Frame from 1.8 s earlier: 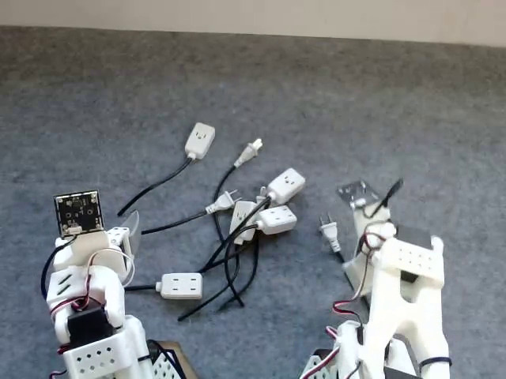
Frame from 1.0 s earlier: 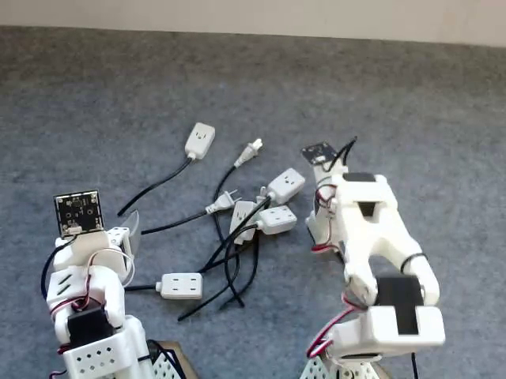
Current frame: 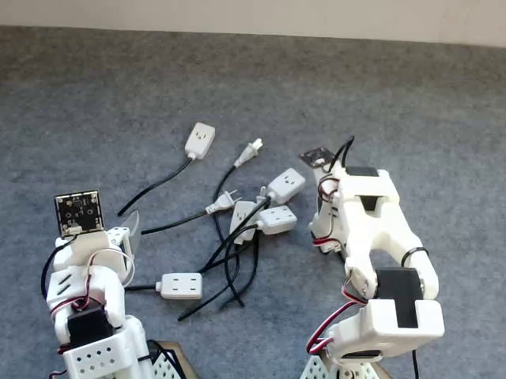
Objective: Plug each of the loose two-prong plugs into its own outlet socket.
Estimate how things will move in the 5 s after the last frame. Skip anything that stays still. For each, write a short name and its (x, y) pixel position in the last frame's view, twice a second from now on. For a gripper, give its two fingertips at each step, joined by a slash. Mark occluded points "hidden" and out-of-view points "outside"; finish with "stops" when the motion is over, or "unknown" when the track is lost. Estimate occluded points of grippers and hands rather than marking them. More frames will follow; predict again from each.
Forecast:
white two-prong plug with black cord: (330, 235) (333, 233) (335, 217) (312, 207) (262, 224) (229, 234) (227, 241) (225, 245) (225, 247) hidden hidden
left gripper: (137, 212)/(89, 215) (137, 212)/(89, 215) (137, 212)/(89, 215) (147, 223)/(102, 220) (166, 234)/(131, 222) (193, 228)/(164, 209) (215, 230)/(175, 205) (224, 230)/(179, 207) (209, 224)/(166, 203) (167, 216)/(126, 195) (112, 207)/(74, 188)
right gripper: (327, 249)/(342, 242) (330, 248)/(345, 241) (331, 229)/(345, 224) (313, 217)/(324, 207) (265, 238)/(276, 223) (231, 248)/(242, 233) (228, 253)/(239, 238) (225, 254)/(237, 239) (226, 254)/(237, 240) (220, 261)/(228, 246) (207, 270)/(211, 255)

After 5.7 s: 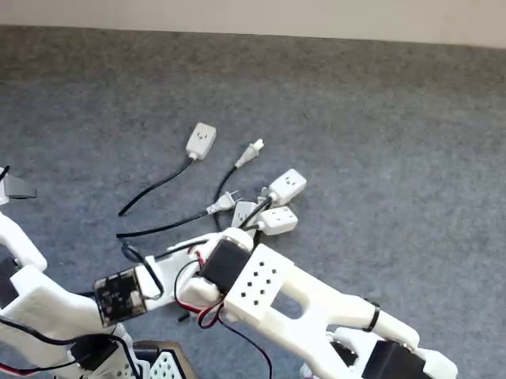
white two-prong plug with black cord: hidden hidden hidden hidden hidden (213, 202) (209, 221) (226, 228) (283, 233) (308, 238) (308, 239)
left gripper: (36, 194)/(0, 178) (36, 195)/(0, 178) (36, 195)/(0, 178) (36, 195)/(0, 178) (57, 190)/(14, 176) (111, 192)/(65, 177) (173, 212)/(134, 190) (192, 228)/(153, 206) (194, 229)/(148, 209) stops
right gripper: (188, 283)/(188, 268) (190, 285)/(190, 270) (193, 287)/(192, 272) (192, 288)/(191, 274) (203, 246)/(208, 233) (216, 214)/(227, 201) (213, 234)/(225, 221) (229, 241)/(242, 229) (283, 244)/(297, 235) (306, 249)/(320, 241) (306, 251)/(319, 243)

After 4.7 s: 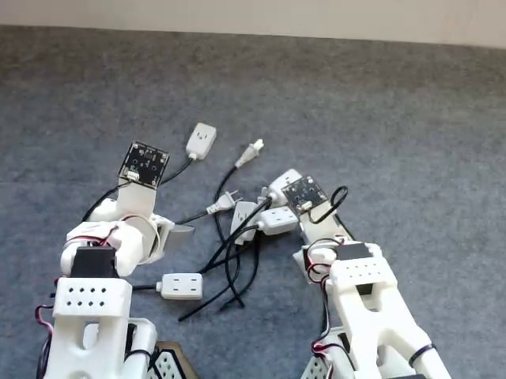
white two-prong plug with black cord: (309, 240) (307, 239) (306, 238) (304, 238) (304, 240) (304, 237) (304, 235) (221, 204) (218, 227) (219, 239) (216, 242)
left gripper: (195, 229)/(145, 210) (195, 229)/(146, 210) (195, 229)/(146, 210) (195, 229)/(146, 210) (195, 229)/(146, 210) (195, 228)/(146, 209) (195, 227)/(145, 208) (194, 208)/(134, 187) (208, 221)/(151, 194) (210, 222)/(153, 197) (199, 215)/(142, 195)
right gripper: (307, 252)/(320, 244) (305, 251)/(318, 243) (304, 249)/(317, 242) (304, 250)/(317, 243) (304, 253)/(317, 246) (303, 249)/(317, 242) (303, 246)/(316, 238) (225, 227)/(238, 213) (217, 242)/(231, 228) (214, 246)/(228, 234) (214, 246)/(228, 234)

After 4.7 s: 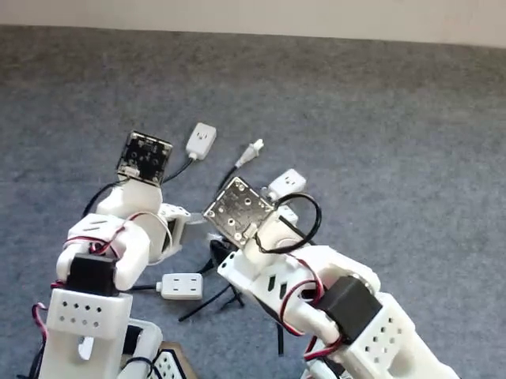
white two-prong plug with black cord: (220, 241) (214, 242) (228, 248) (219, 261) (208, 268) (199, 280) (196, 282) (191, 285) (189, 285) (181, 269) (177, 272)
white outlet socket with black cord: (180, 286) (180, 286) (180, 286) (180, 286) (180, 286) (180, 286) (181, 286) (183, 287) (183, 287) (186, 284) (192, 284)
left gripper: (207, 219)/(150, 197) (193, 212)/(136, 194) (88, 180)/(33, 174) (41, 178)/(2, 173) (34, 179)/(0, 173) (32, 176)/(0, 172) (31, 176)/(0, 172) (26, 177)/(0, 174) (25, 177)/(0, 174) (26, 181)/(0, 176) (85, 193)/(39, 182)
right gripper: (213, 244)/(229, 233) (214, 248)/(228, 235) (221, 252)/(234, 245) (211, 262)/(225, 260) (202, 266)/(216, 270) (193, 277)/(207, 281) (190, 280)/(204, 283) (185, 283)/(198, 285) (182, 283)/(196, 285) (182, 276)/(211, 280) (250, 220)/(297, 221)

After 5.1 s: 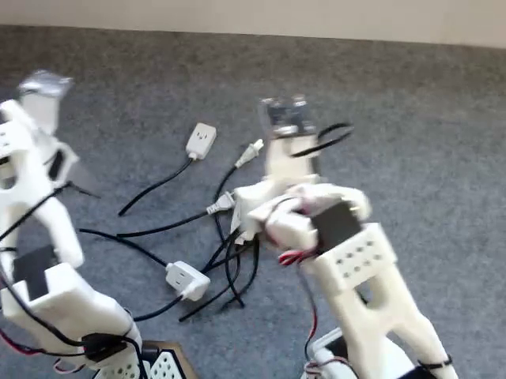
white two-prong plug with black cord: (177, 273) (178, 274) (180, 274) (184, 268) (170, 243) (79, 171) (11, 135) (22, 145) (34, 151) stops
white outlet socket with black cord: (193, 284) (194, 284) (195, 284) (198, 276) (179, 250) (69, 180) (6, 150) (11, 156) (17, 159) stops
left gripper: (100, 196)/(49, 183) (137, 237)/(105, 216) (173, 279)/(161, 249) (189, 286)/(185, 259) (171, 258)/(167, 240) (82, 191)/(68, 174) (20, 159)/(3, 146) (22, 168)/(0, 153) (82, 166)/(53, 149) (170, 155)/(141, 137) (212, 163)/(182, 143)
right gripper: (267, 207)/(318, 207) (296, 217)/(347, 221) (325, 227)/(376, 234) (336, 231)/(387, 240) (336, 231)/(387, 240) (336, 231)/(387, 240) (336, 231)/(387, 240) (336, 231)/(387, 240) (336, 229)/(387, 238) stops

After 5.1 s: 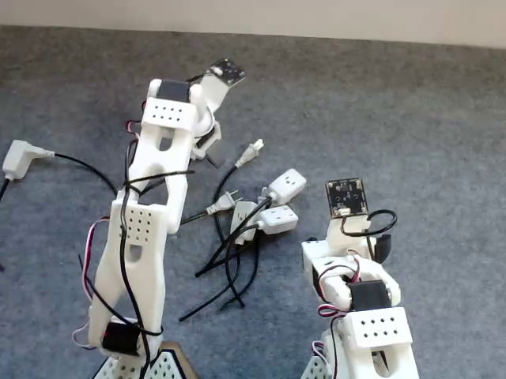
white outlet socket with black cord: (200, 141) (202, 141) (188, 131) (178, 124) (178, 124) (173, 123) (164, 120) (164, 120) (164, 122) (161, 142) (171, 194)
left gripper: (218, 166)/(188, 145) (207, 164)/(180, 147) (185, 148)/(165, 136) (176, 131)/(158, 125) (185, 128)/(165, 123) (176, 132)/(158, 125) (161, 130)/(145, 123) (174, 130)/(153, 121) (169, 137)/(150, 127) (161, 159)/(147, 145) (164, 210)/(155, 189)

